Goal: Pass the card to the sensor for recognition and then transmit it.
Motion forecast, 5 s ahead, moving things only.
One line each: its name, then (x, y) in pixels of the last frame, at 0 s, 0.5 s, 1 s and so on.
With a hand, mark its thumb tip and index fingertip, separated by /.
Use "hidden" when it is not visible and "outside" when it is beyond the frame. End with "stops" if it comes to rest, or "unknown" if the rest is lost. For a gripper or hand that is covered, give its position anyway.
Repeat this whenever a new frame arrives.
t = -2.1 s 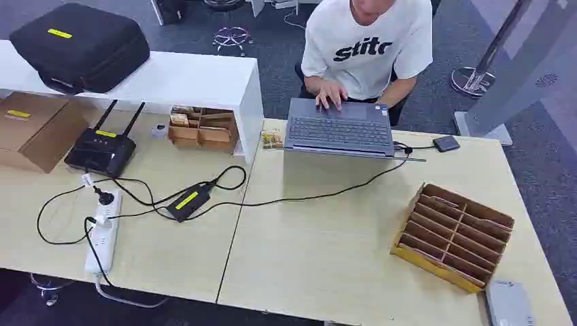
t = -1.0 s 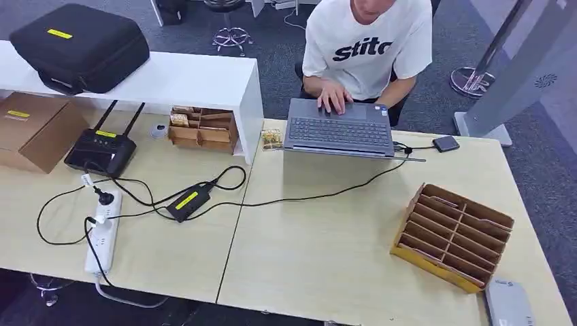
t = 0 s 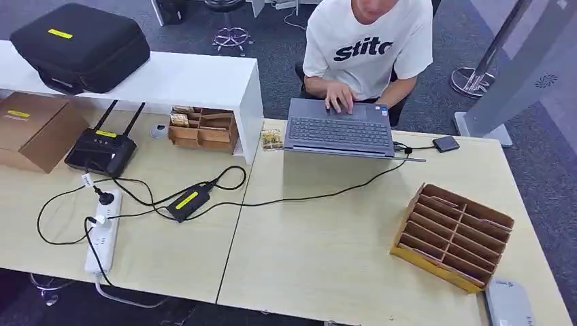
yellow printed card: (272, 139) (272, 139) (272, 139) (272, 139) (272, 139) (272, 139) (281, 125) (326, 79) (331, 62) (319, 69) hidden
hand (human) on the left: (355, 99)/(351, 113) (356, 93)/(348, 109) (356, 95)/(351, 110) (349, 99)/(342, 113) (333, 106)/(325, 117) (280, 133)/(270, 139) (286, 115)/(275, 122) (325, 64)/(316, 75) (326, 47)/(322, 56) (324, 55)/(319, 54) (335, 50)/(336, 27)
right hand (five-fingered robot): outside outside outside outside outside (561, 216)/(576, 194) (474, 122)/(570, 117) (370, 83)/(444, 2) (328, 79)/(349, 0) (328, 80)/(321, 6) (335, 66)/(336, 31)

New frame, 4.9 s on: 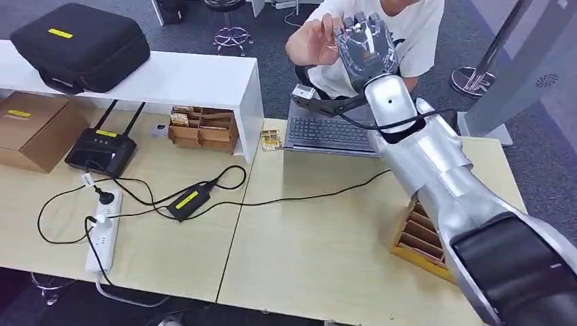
yellow printed card: hidden (330, 53) (330, 97) (411, 148) (520, 198) (554, 210) (552, 220) (538, 230) (541, 238) (553, 246) (567, 258)
hand (human) on the left: (336, 50)/(338, 26) (328, 50)/(329, 30) (320, 73)/(323, 72) (306, 95)/(301, 101) (295, 101)/(288, 107) outside outside outside outside outside outside
right hand (five-fingered robot): (335, 68)/(338, 29) (332, 61)/(325, 40) (333, 102)/(333, 88) (413, 153)/(417, 143) (520, 204)/(535, 195) (554, 220)/(568, 211) (546, 226)/(564, 218) (532, 235)/(550, 228) (533, 242)/(552, 235) (547, 251)/(564, 242) (560, 262)/(575, 253)

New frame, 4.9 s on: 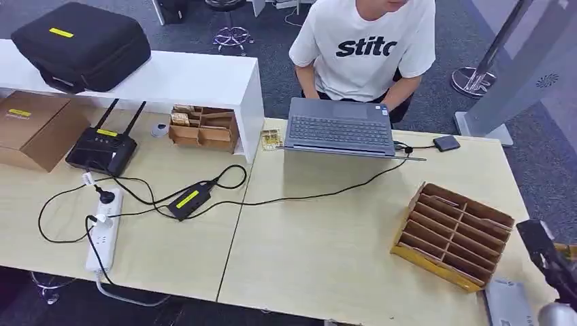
yellow printed card: (566, 255) (572, 268) (570, 261) (573, 229) (570, 206) (549, 217) (534, 236) (530, 263) (492, 198) (453, 133) (379, 112)
brown and yellow divided card box: (453, 238) (453, 238) (453, 238) (453, 238) (453, 238) (453, 238) (453, 238) (451, 237) (440, 234) (430, 231) (430, 231)
hand (human) on the left: outside outside outside (338, 94)/(333, 100) (384, 86)/(386, 91) (436, 118)/(450, 127) (436, 133)/(449, 139) (450, 153)/(466, 163) (459, 173)/(477, 182) (469, 193)/(487, 200) (505, 259)/(525, 259)
right hand (five-fingered robot): (559, 259)/(575, 250) (566, 273)/(576, 264) (565, 268)/(576, 258) (569, 238)/(576, 227) (572, 216)/(576, 204) (554, 224)/(563, 210) (534, 243)/(543, 227) (533, 268)/(541, 253) (493, 203)/(503, 187) (453, 139)/(465, 122) (377, 118)/(381, 101)

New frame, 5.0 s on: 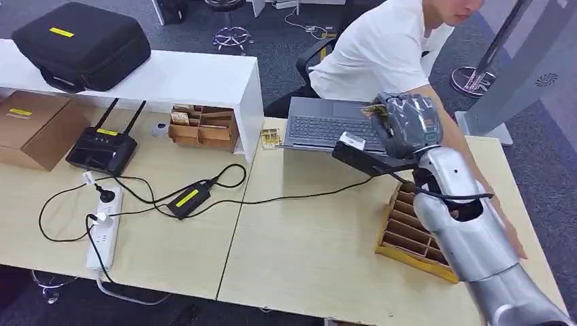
yellow printed card: (379, 112) (371, 121) (368, 113) (330, 91) (268, 136) stops
light grey card reader: hidden hidden hidden (510, 304) (510, 304) (512, 303) (515, 301) (522, 301) (529, 301) (534, 301) (535, 300)
hand (human) on the left: (505, 259)/(525, 259) (476, 86)/(490, 88) (362, 108)/(359, 121) (329, 78)/(321, 91) (279, 132)/(268, 136) (397, 107)/(406, 109) (478, 200)/(494, 207) (455, 165)/(470, 174) (432, 130)/(446, 141) (419, 104)/(432, 114) (419, 93)/(432, 99)
right hand (five-fingered robot): (377, 118)/(381, 101) (373, 127)/(378, 110) (376, 130)/(380, 107) (380, 148)/(381, 98) (398, 164)/(415, 89) (411, 149)/(444, 95) (436, 181)/(459, 114) (454, 193)/(478, 130) (472, 205)/(498, 146) (486, 214)/(513, 155) (497, 221)/(521, 156)

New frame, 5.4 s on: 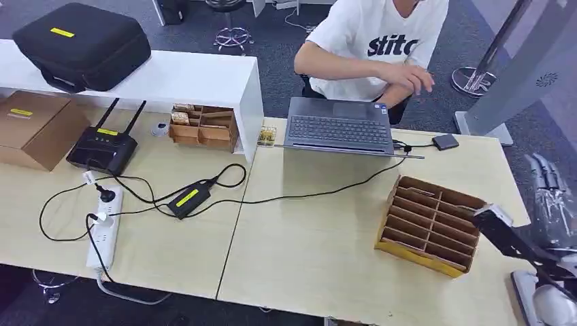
tan printed card: (463, 208) (463, 208) (463, 208) (463, 208) (464, 207) (466, 206) (469, 204) (472, 202) (476, 168) (410, 106) (331, 81)
hand (human) on the left: (420, 84)/(433, 86) (352, 93)/(352, 97) (319, 97)/(314, 102) (316, 97)/(310, 102) (316, 97)/(310, 102) (316, 97)/(310, 102) (316, 97)/(310, 102) (329, 90)/(329, 96) (349, 88)/(354, 100) (369, 78)/(377, 89) (338, 83)/(343, 79)
right hand (five-fingered robot): (505, 227)/(528, 157) (480, 234)/(495, 166) (460, 232)/(472, 168) (455, 229)/(467, 168) (460, 224)/(470, 176) (469, 216)/(472, 188) (476, 208)/(475, 197) (477, 207)/(476, 196) (484, 173)/(483, 163) (418, 109)/(418, 96) (337, 99)/(338, 72)

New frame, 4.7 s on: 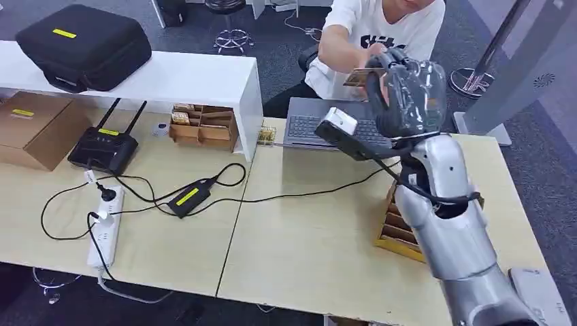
tan printed card: (364, 77) (308, 85) (295, 102) (281, 119) (295, 140) (415, 176) (463, 193) (463, 198) (463, 203) stops
hand (human) on the left: (377, 72)/(386, 79) (313, 90)/(315, 78) (301, 103)/(299, 97) (290, 115)/(284, 115) (304, 133)/(298, 137) (420, 170)/(432, 174) (438, 166)/(451, 170) (390, 135)/(394, 139) (342, 103)/(338, 108) (331, 97)/(325, 102) (319, 97)/(315, 102)
right hand (five-fingered robot): (372, 77)/(373, 62) (313, 113)/(315, 78) (396, 152)/(408, 124) (478, 190)/(501, 170) (545, 221)/(576, 207) outside outside outside outside outside outside

